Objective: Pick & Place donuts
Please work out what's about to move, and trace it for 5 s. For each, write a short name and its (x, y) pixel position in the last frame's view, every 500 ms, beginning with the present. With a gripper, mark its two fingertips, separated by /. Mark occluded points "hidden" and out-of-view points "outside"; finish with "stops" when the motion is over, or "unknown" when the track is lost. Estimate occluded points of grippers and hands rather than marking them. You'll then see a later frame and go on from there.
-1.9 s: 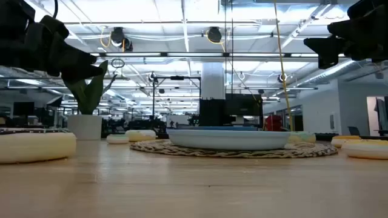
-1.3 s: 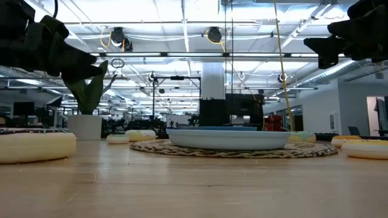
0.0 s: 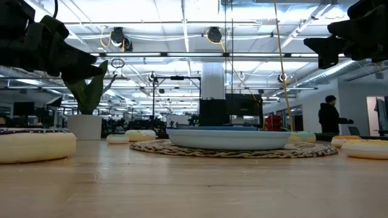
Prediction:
robot's right gripper: (328, 38)/(309, 49) (328, 38)/(309, 49) (328, 38)/(309, 49) (328, 38)/(309, 49) (328, 38)/(309, 49) (328, 38)/(309, 49) (327, 31)/(309, 49) (319, 27)/(304, 43) (317, 92)/(317, 95) (348, 128)/(345, 124) (353, 137)/(349, 133)

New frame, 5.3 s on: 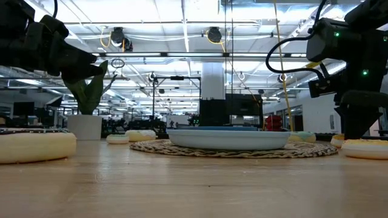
orange-glazed donut: (346, 142) (345, 142) (339, 138) (307, 121) (272, 108) (255, 118) (259, 135) stops
robot's right gripper: (349, 140)/(346, 136) (350, 139)/(348, 137) (345, 137)/(343, 135) (303, 111)/(301, 112) (270, 82)/(266, 87) (260, 129)/(254, 129) (264, 139)/(256, 138) (277, 96)/(262, 102) (368, 111)/(343, 115) (386, 128)/(356, 131) outside/(362, 150)

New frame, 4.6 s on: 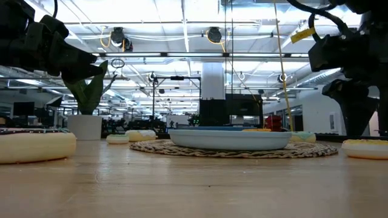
yellow sprinkled donut: (370, 149) (371, 146) (370, 147) (369, 148) (367, 149) (362, 147) (356, 135) (309, 64) (245, 52) (230, 103) (242, 130)
robot's right gripper: outside/(358, 134) outside/(362, 149) outside/(365, 149) (381, 150)/(353, 146) (373, 150)/(350, 146) (372, 150)/(352, 146) (365, 135)/(352, 135) (313, 55)/(303, 62) (247, 50)/(242, 54) (234, 109)/(231, 109) (248, 133)/(245, 132)

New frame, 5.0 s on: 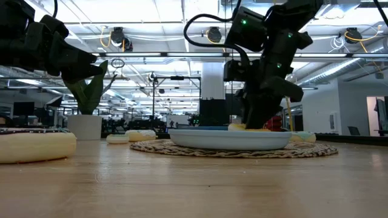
orange-glazed donut: (257, 134) (257, 134) (257, 134) (257, 134) (257, 134) (260, 135) (261, 135) (261, 135) (263, 135) (265, 135) (268, 135)
yellow sprinkled donut: (242, 130) (239, 129) (239, 129) (241, 130) (243, 131) (246, 130) (244, 131) (245, 131) (247, 130) (249, 130) (251, 130)
robot's right gripper: (248, 133)/(245, 132) (245, 132)/(242, 131) (245, 132)/(242, 131) (246, 132)/(243, 131) (249, 134)/(247, 133) (254, 133)/(251, 134) (250, 134)/(248, 134) (252, 134)/(249, 134) (259, 134)/(256, 135) stops

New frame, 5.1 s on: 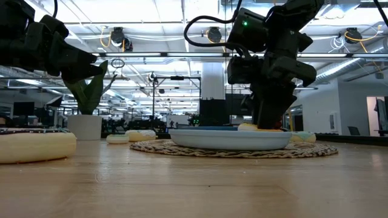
robot's right gripper: (261, 133)/(257, 135) (261, 133)/(257, 135) (262, 133)/(255, 135) (267, 101)/(257, 109) outside outside outside outside outside outside outside

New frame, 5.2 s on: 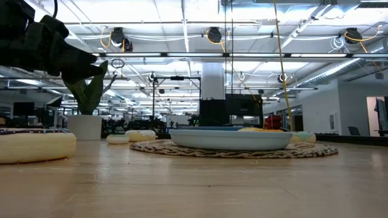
small pink-iced donut: hidden hidden hidden hidden hidden hidden (235, 84) (213, 88) (209, 61) (221, 20) (227, 37)
robot's right gripper: outside outside outside outside outside (374, 61)/(329, 66) (267, 83)/(247, 77) (216, 95)/(208, 87) (206, 97)/(204, 92) (219, 23)/(216, 26) (225, 28)/(222, 31)

